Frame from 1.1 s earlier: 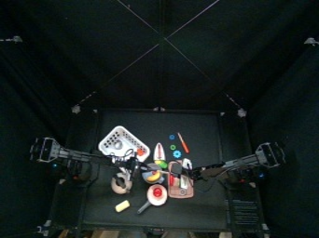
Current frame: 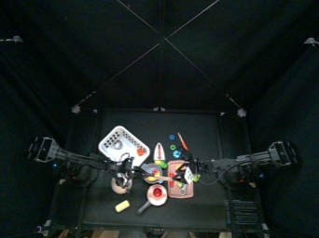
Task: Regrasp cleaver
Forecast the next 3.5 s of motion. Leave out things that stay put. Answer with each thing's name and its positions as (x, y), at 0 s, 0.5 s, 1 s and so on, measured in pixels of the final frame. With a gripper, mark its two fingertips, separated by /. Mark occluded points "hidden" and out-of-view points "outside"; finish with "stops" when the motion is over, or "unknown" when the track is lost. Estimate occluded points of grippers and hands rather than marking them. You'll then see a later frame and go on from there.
toy cleaver: (159, 177) (159, 185) (158, 183) (158, 184) (159, 184) (159, 185) (159, 188) (159, 189)
robot's left gripper: (147, 172)/(146, 178) (145, 183)/(144, 189) (143, 181)/(143, 187) (143, 182)/(143, 188) (143, 182)/(143, 188) (144, 182)/(143, 188) (143, 185)/(142, 191) (143, 186)/(142, 192)
robot's right gripper: (173, 180)/(177, 172) (174, 172)/(180, 164) (173, 191)/(173, 179) (169, 191)/(170, 179) (168, 187)/(169, 179) (167, 186)/(168, 184) (166, 190)/(166, 188) (166, 191)/(166, 189)

